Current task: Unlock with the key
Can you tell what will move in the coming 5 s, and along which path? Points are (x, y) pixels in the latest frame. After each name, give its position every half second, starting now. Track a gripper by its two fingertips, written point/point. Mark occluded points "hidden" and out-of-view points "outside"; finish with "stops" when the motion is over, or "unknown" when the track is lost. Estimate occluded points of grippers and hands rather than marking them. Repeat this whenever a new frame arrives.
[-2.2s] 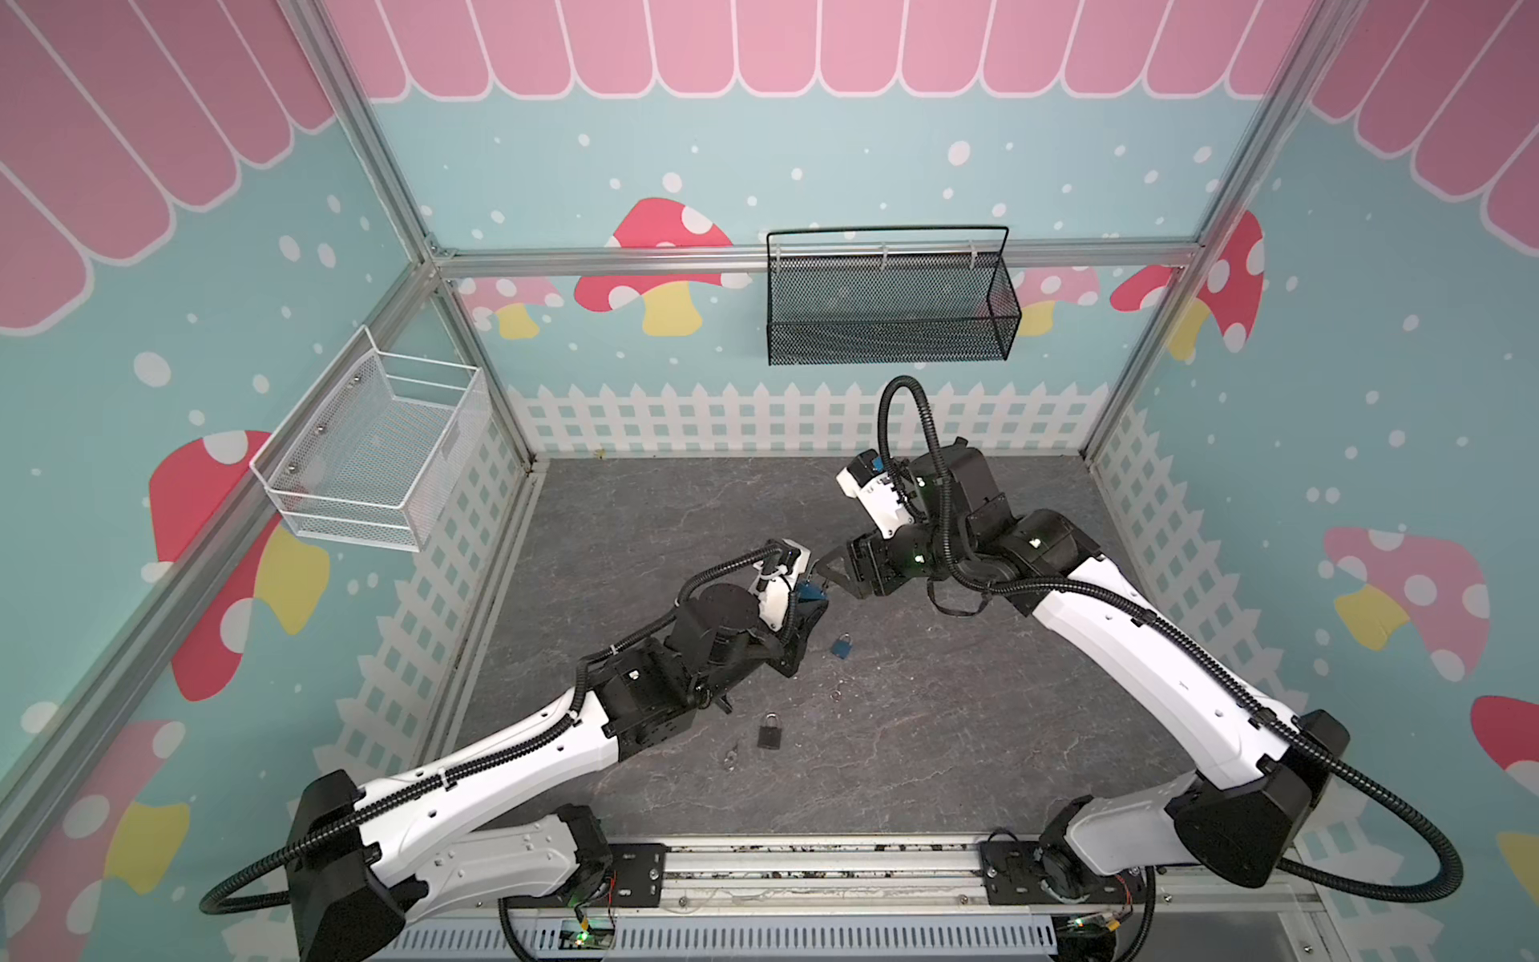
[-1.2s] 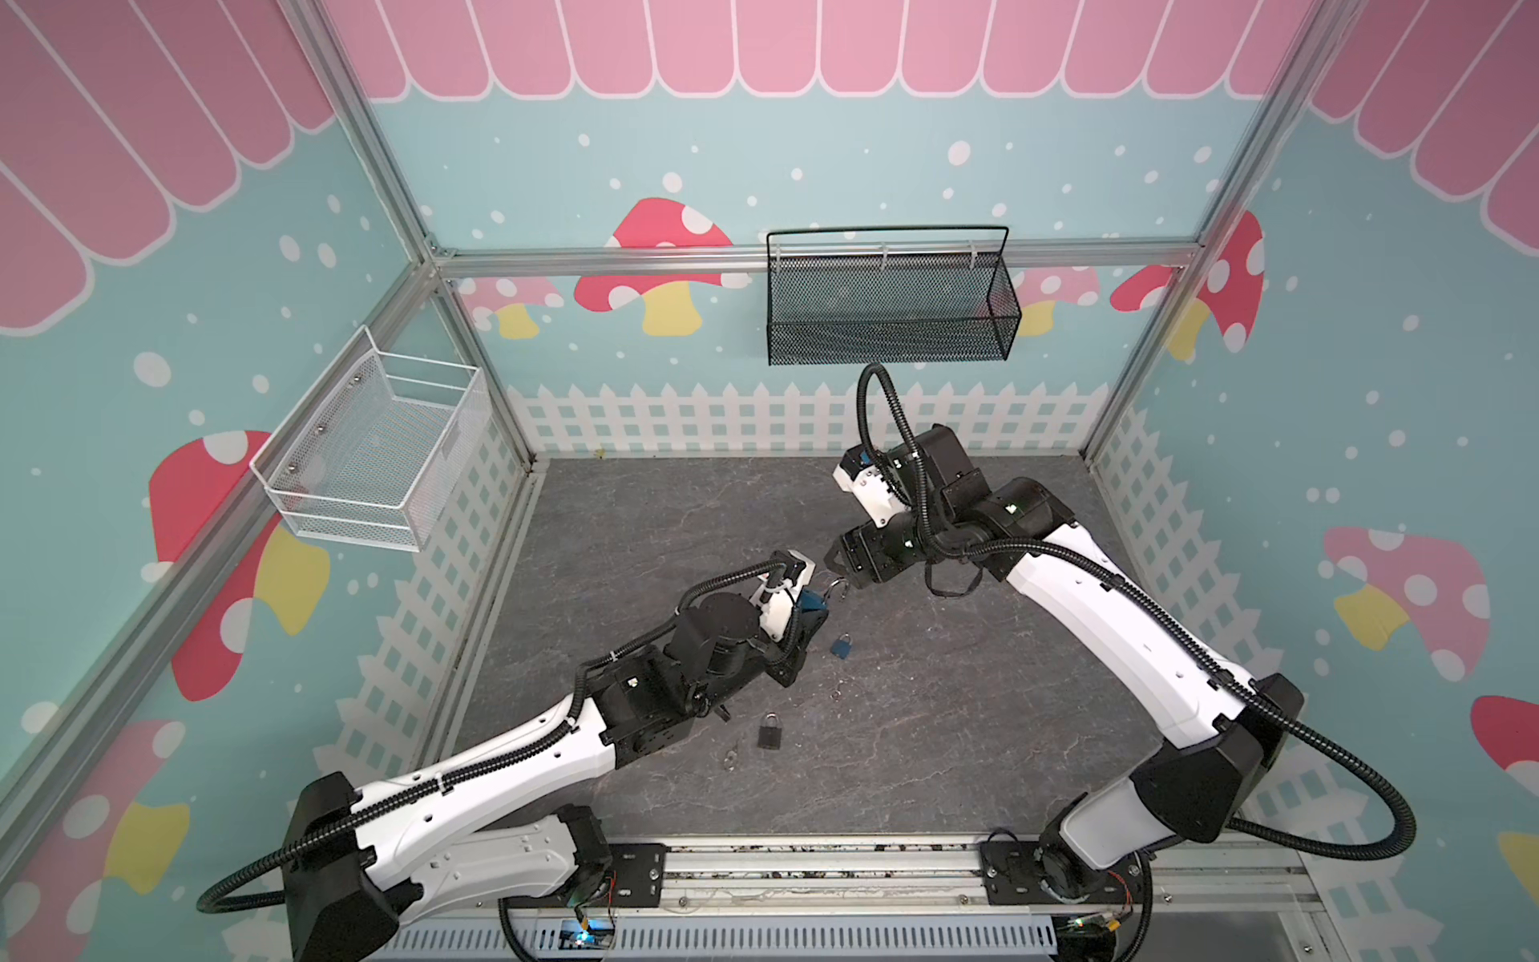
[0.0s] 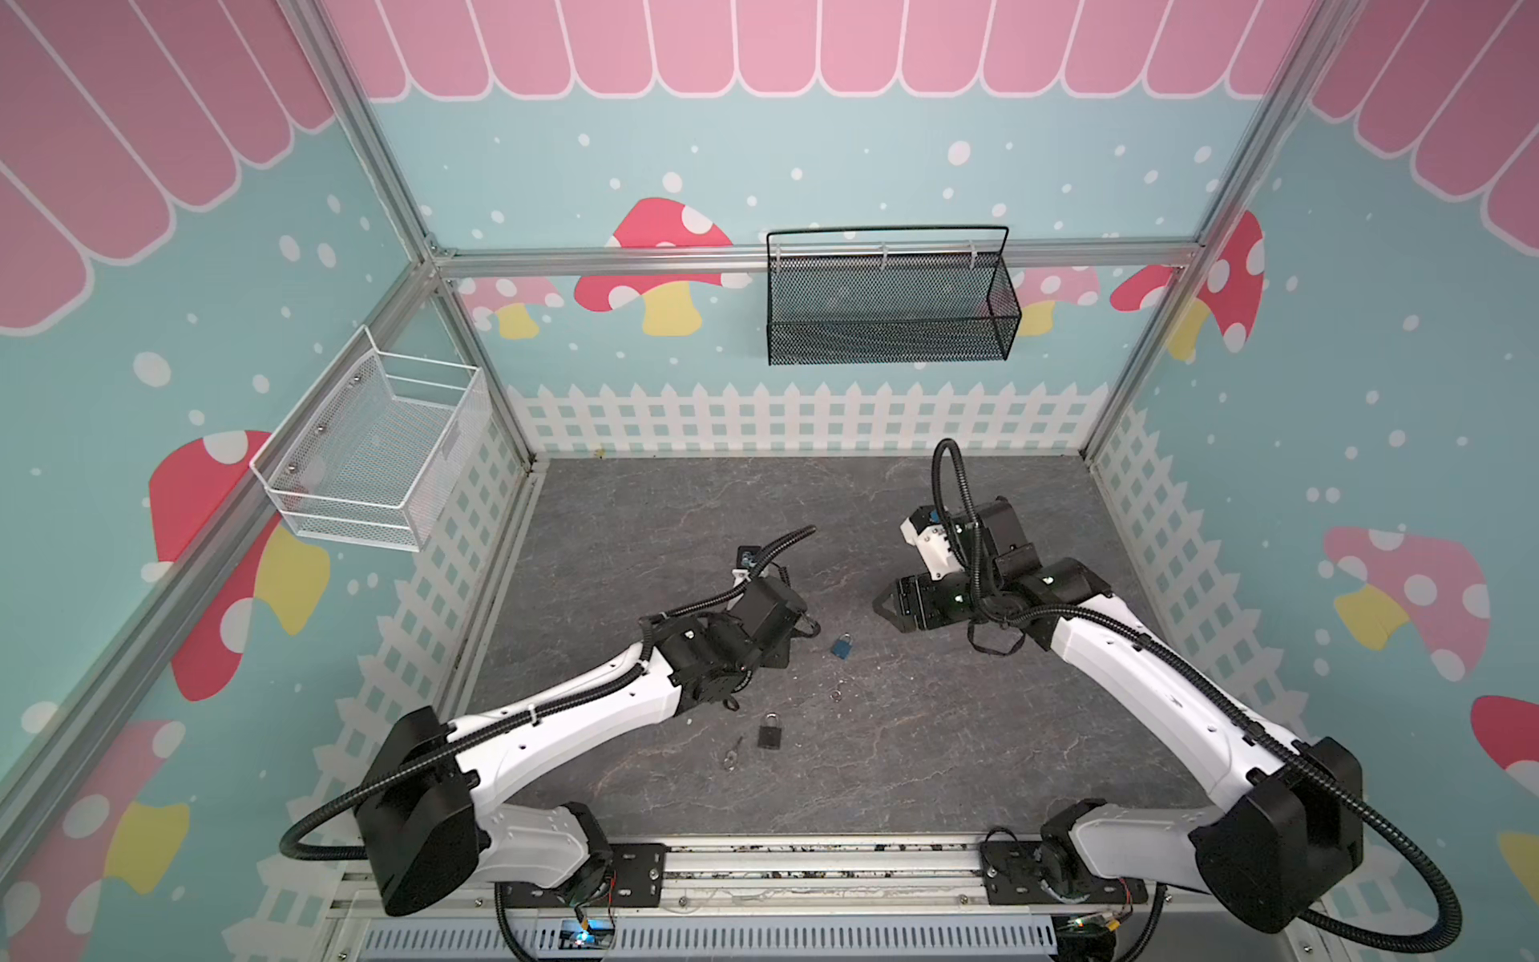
large blue padlock: (794, 625) hidden hidden hidden hidden (750, 649) stops
robot's left gripper: (755, 620)/(773, 621) (741, 637)/(758, 635) (743, 649)/(759, 647) (739, 656)/(762, 651) (748, 635)/(778, 626) (740, 651)/(769, 638) (730, 652)/(757, 637) (715, 655)/(740, 638) (697, 652)/(720, 633) (694, 651)/(718, 632) (709, 653)/(734, 634)
robot's right gripper: (876, 606)/(916, 597) (872, 639)/(908, 635) (870, 644)/(905, 641) (869, 645)/(904, 642) (848, 680)/(884, 676) (832, 705)/(866, 701) (819, 702)/(850, 698) (789, 698)/(819, 689) (785, 692)/(815, 680) (779, 700)/(808, 682) (792, 697)/(815, 687)

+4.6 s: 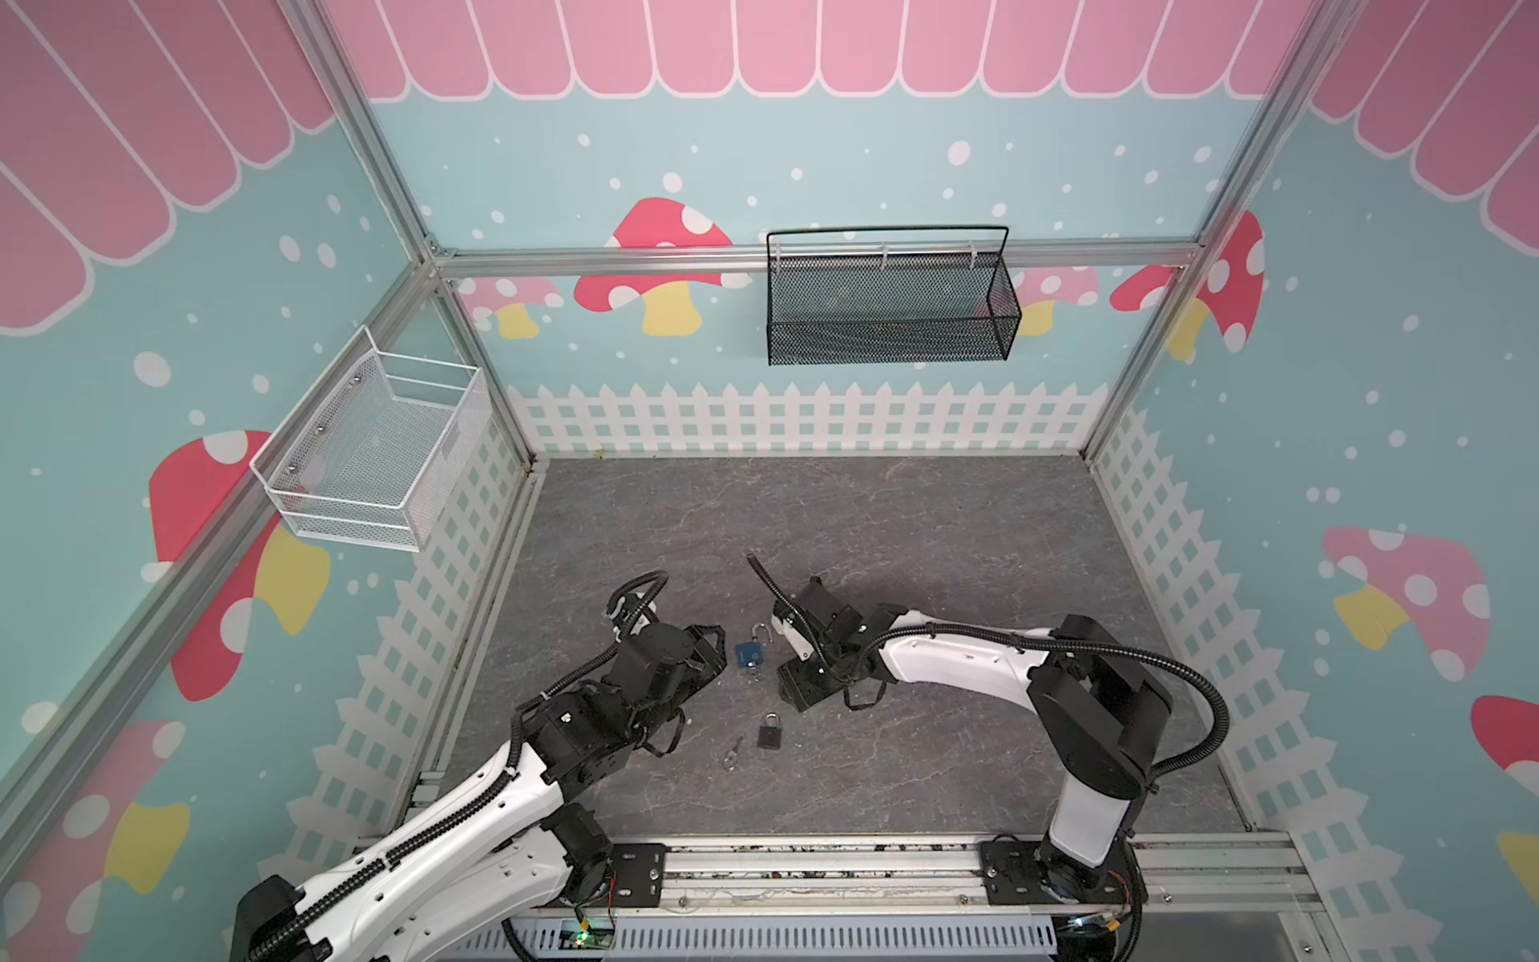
robot's left gripper: (697, 650)/(720, 632) (712, 653)/(736, 635) (723, 651)/(748, 633) (727, 649)/(751, 631) (728, 648)/(751, 630) (729, 646)/(752, 627) (745, 643)/(766, 624) (802, 629)/(822, 612) (833, 610)/(846, 599) (830, 604)/(833, 602) (831, 603)/(831, 603)
robot's right gripper: (783, 695)/(811, 679) (794, 697)/(816, 688) (800, 701)/(818, 694) (805, 697)/(819, 692) (810, 696)/(817, 694) (814, 694)/(816, 693) (820, 672)/(822, 672) (835, 622)/(836, 621) stops

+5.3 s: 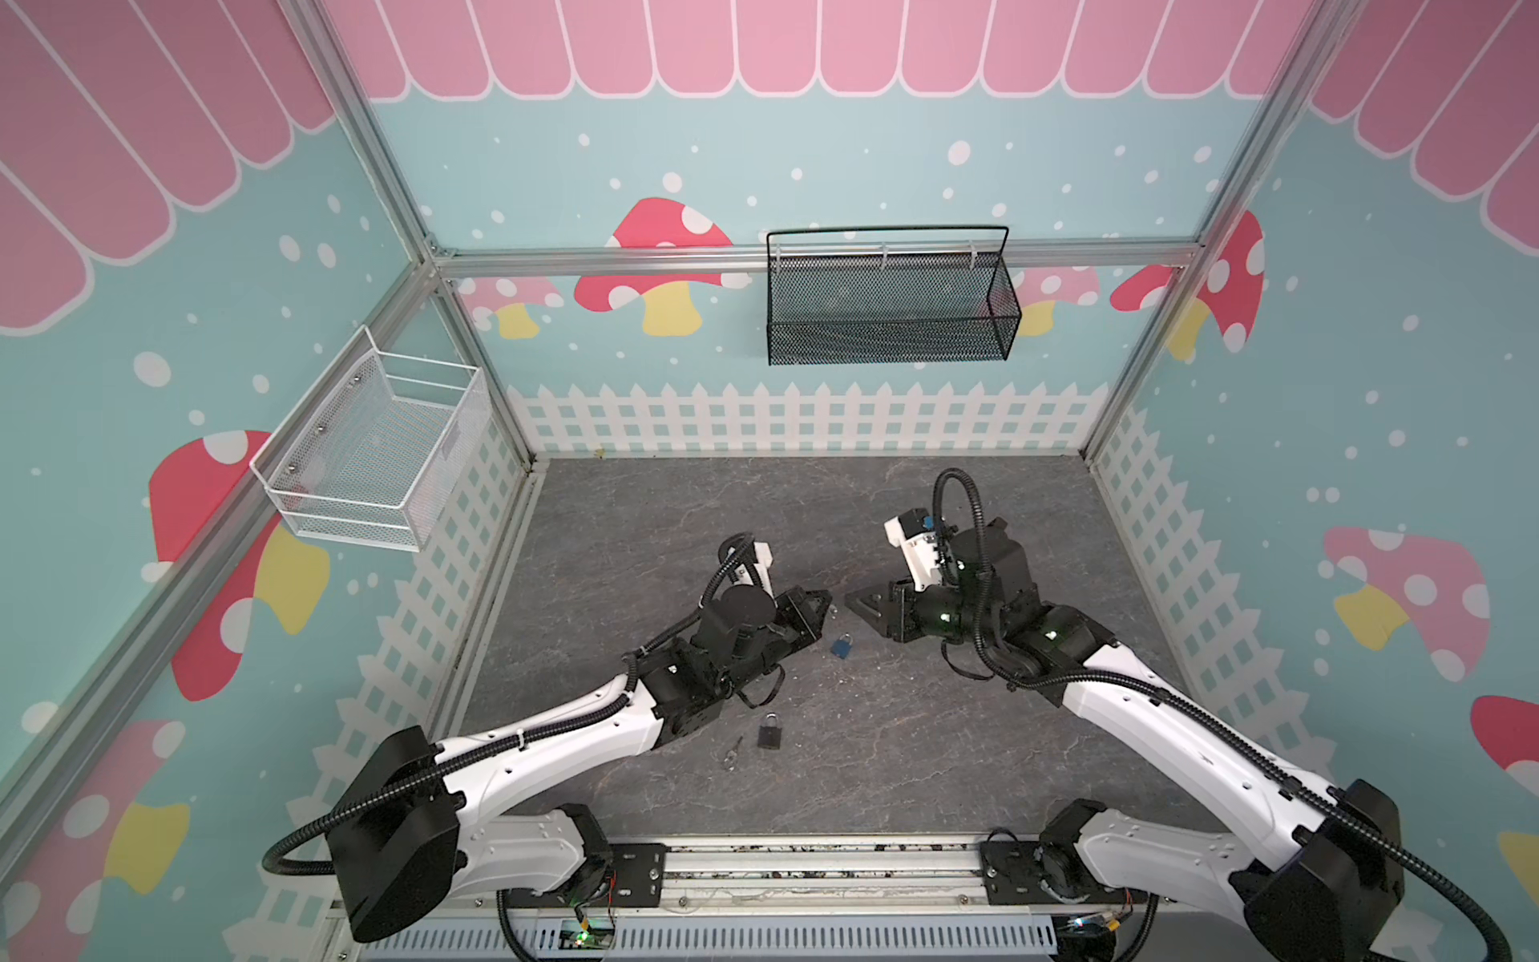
small silver key: hidden (854, 584) (866, 580) (869, 578) (870, 577) (870, 577) (871, 575) (872, 573) (874, 569) (884, 569) (901, 628)
robot's left gripper: (829, 595)/(829, 595) (851, 568)/(851, 568) (867, 565)/(867, 565) (870, 563)/(870, 563) (870, 560)/(870, 560) (870, 559)/(870, 559) (873, 558)/(873, 558) (874, 556)/(874, 556) (861, 550)/(880, 556) (829, 557)/(853, 552) (833, 607)/(864, 605)
robot's right gripper: (846, 599)/(861, 596) (856, 599)/(865, 593) (862, 594)/(863, 591) (864, 586)/(864, 585) (864, 588)/(863, 587) (866, 582)/(865, 581) (866, 581)/(866, 580) (867, 579)/(866, 579) (868, 577)/(868, 577) (882, 572)/(882, 572) (901, 640)/(902, 640)

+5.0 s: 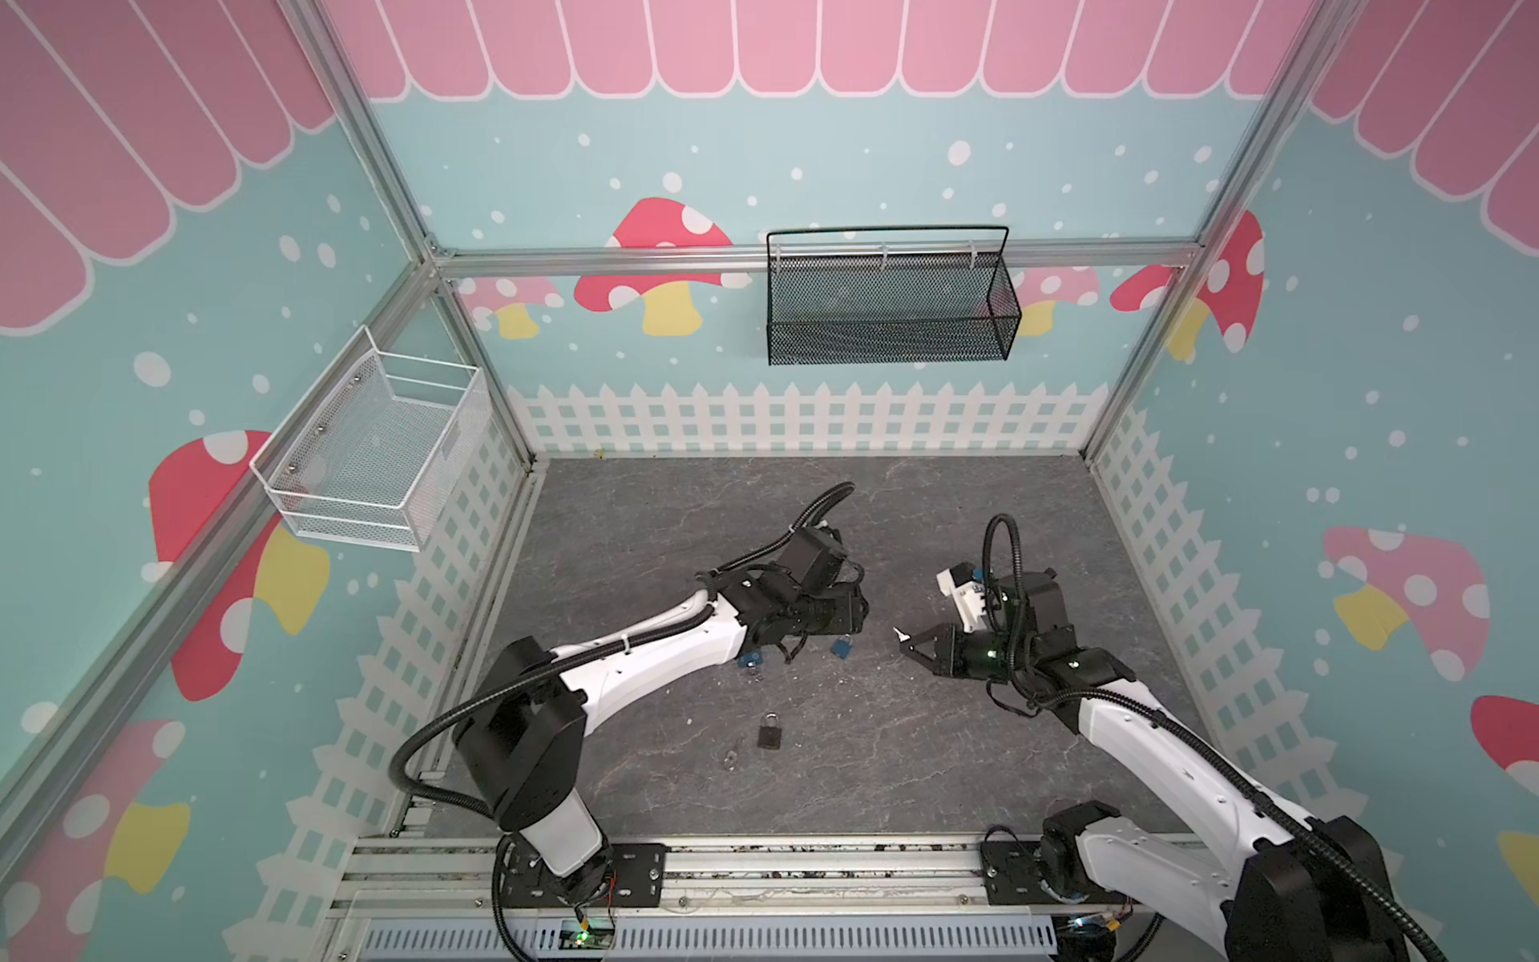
small silver key: (902, 635) (909, 666) (909, 666) (907, 666) (905, 666) (904, 664) (907, 654) hidden hidden (834, 645) (834, 637)
robot's left gripper: (834, 609)/(866, 608) (835, 635)/(868, 642) (837, 647)/(868, 655) (838, 648)/(861, 653) (838, 647)/(855, 651) (842, 648)/(852, 650) (829, 639)/(839, 639) (824, 638)/(831, 630) (832, 632)/(836, 623) stops
robot's right gripper: (902, 646)/(903, 647) (909, 676)/(911, 676) (908, 675)/(910, 676) (906, 677)/(907, 677) (906, 678)/(907, 678) (904, 676)/(905, 676) (907, 666)/(908, 667) (909, 630)/(910, 631) (863, 655)/(864, 655) (849, 651)/(850, 651) (845, 646)/(846, 646)

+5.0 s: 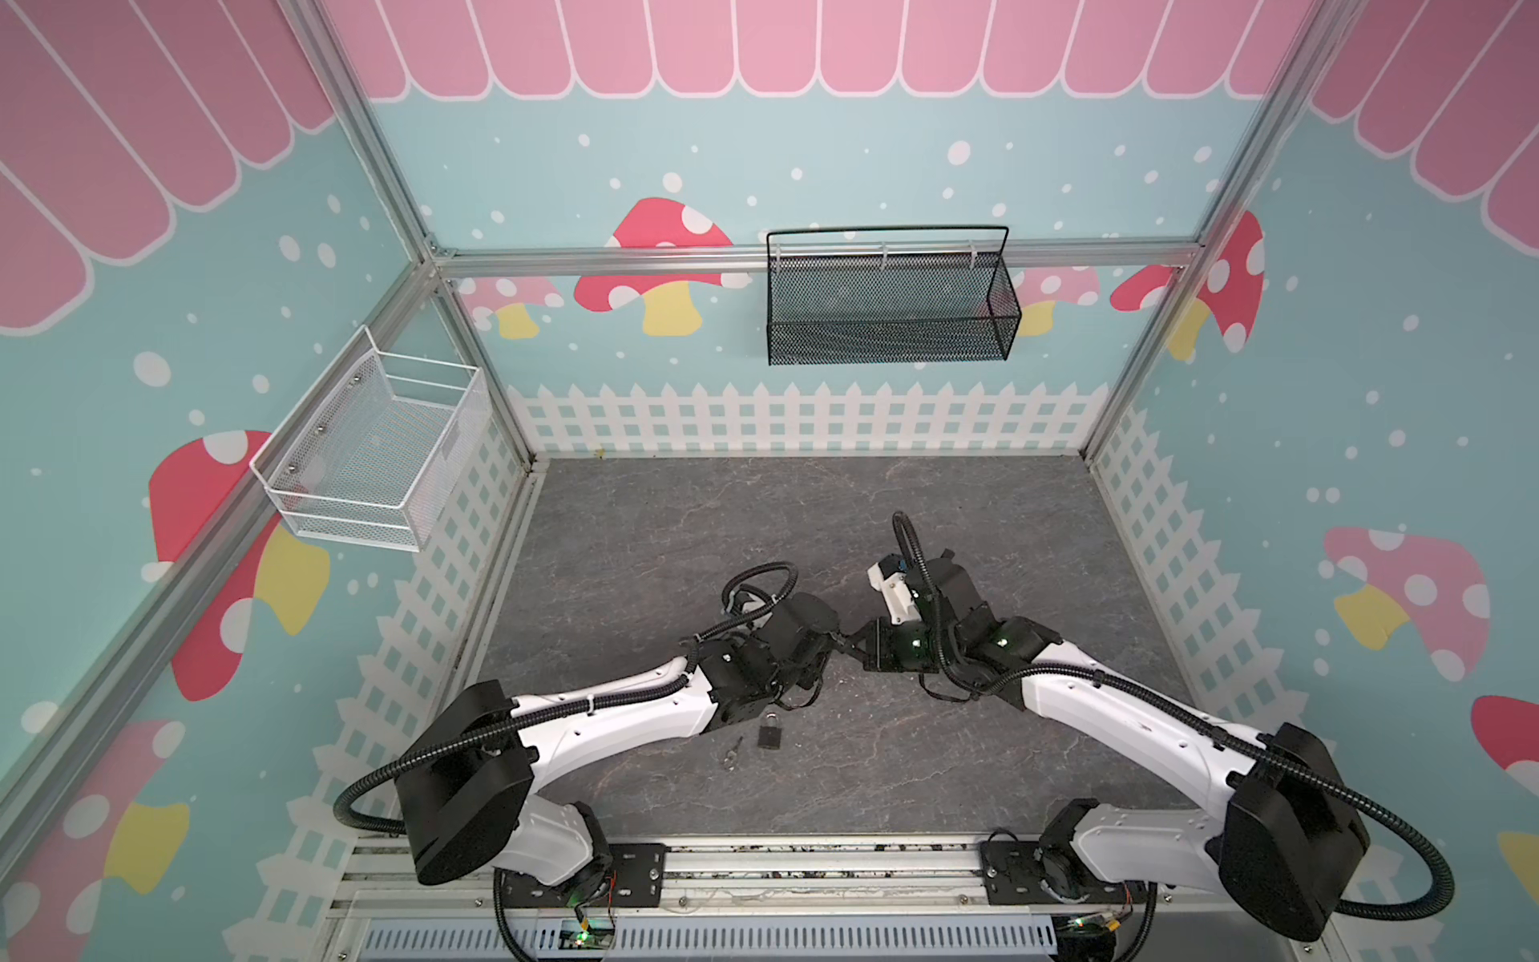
small silver key: (834, 637) (834, 637) (834, 635) (837, 633) hidden hidden hidden hidden hidden hidden (813, 611)
robot's right gripper: (845, 646)/(846, 646) (846, 641)/(848, 641) (848, 638)/(849, 638) (847, 637)/(848, 637) (847, 627)/(848, 627) (849, 617)/(850, 617) (840, 617)/(842, 617) (832, 610)/(833, 611) (833, 607)/(834, 608) (834, 606)/(835, 607) (841, 588)/(855, 591)

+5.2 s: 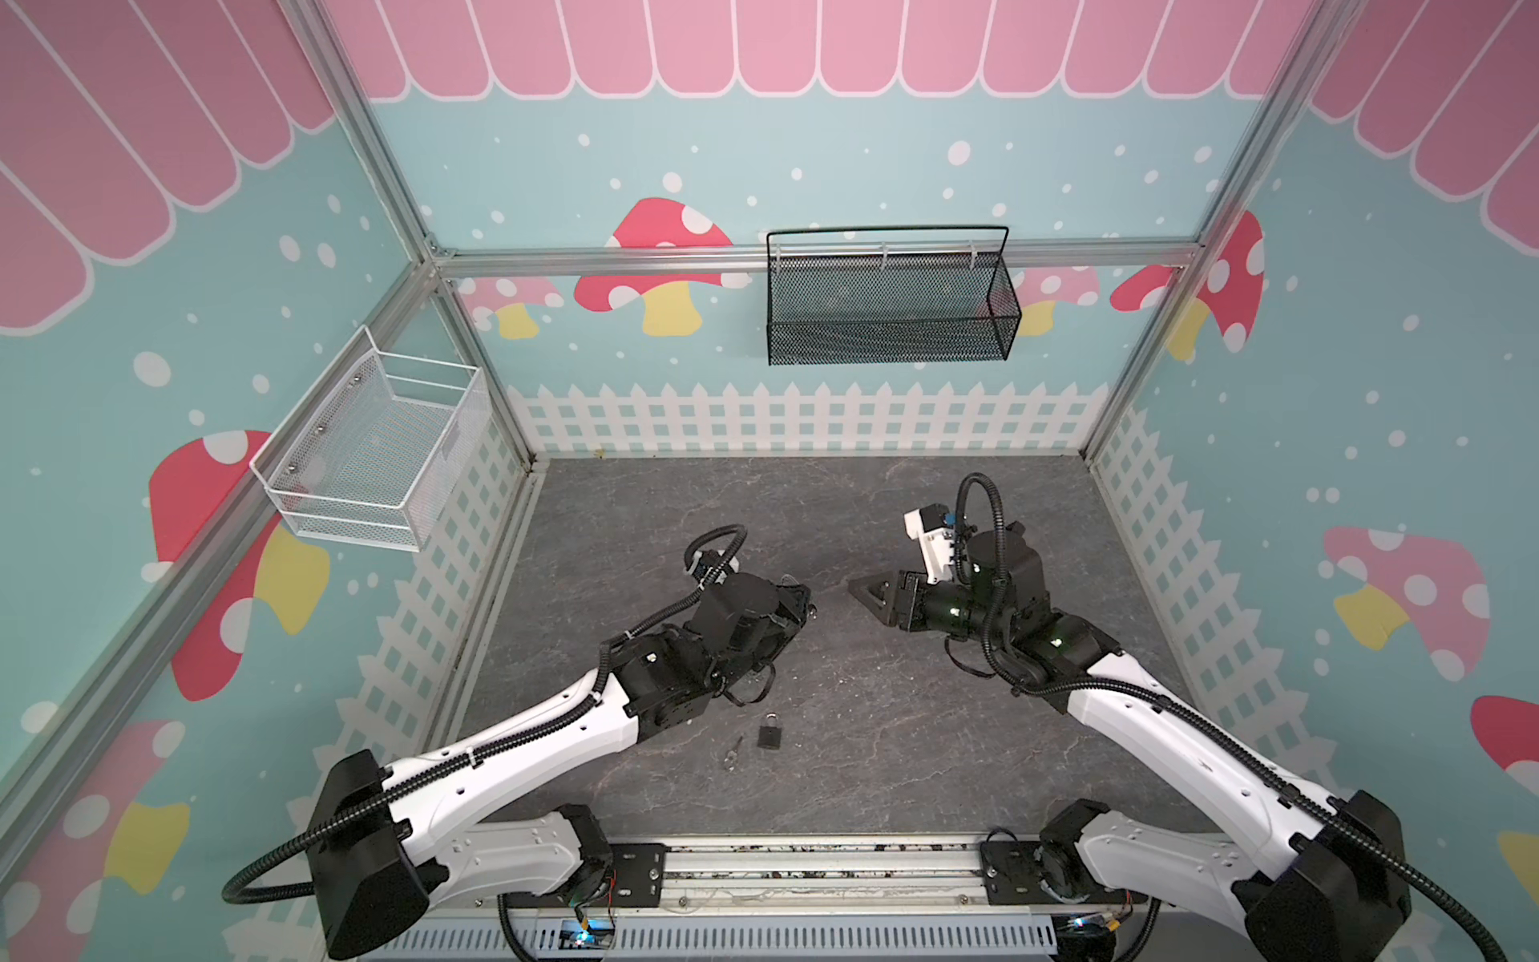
small silver key: (813, 611) hidden hidden hidden (834, 584) (834, 584) (833, 587) (832, 589) (861, 645) hidden hidden
robot's left gripper: (800, 600)/(806, 593) (795, 596)/(804, 598) (810, 601)/(819, 607) (817, 597)/(827, 603) (820, 599)/(829, 605) (819, 600)/(829, 606) (815, 601)/(824, 608) (809, 602)/(819, 608) (829, 622)/(839, 623) (825, 657)/(834, 656) (819, 644)/(828, 641)
robot's right gripper: (850, 585)/(869, 586) (858, 578)/(885, 569) (847, 584)/(876, 570) (826, 582)/(858, 566) (823, 579)/(857, 563) (828, 574)/(864, 557) (836, 586)/(874, 565) (862, 582)/(906, 561) (886, 610)/(926, 605) (896, 632)/(932, 637) (905, 623)/(940, 630)

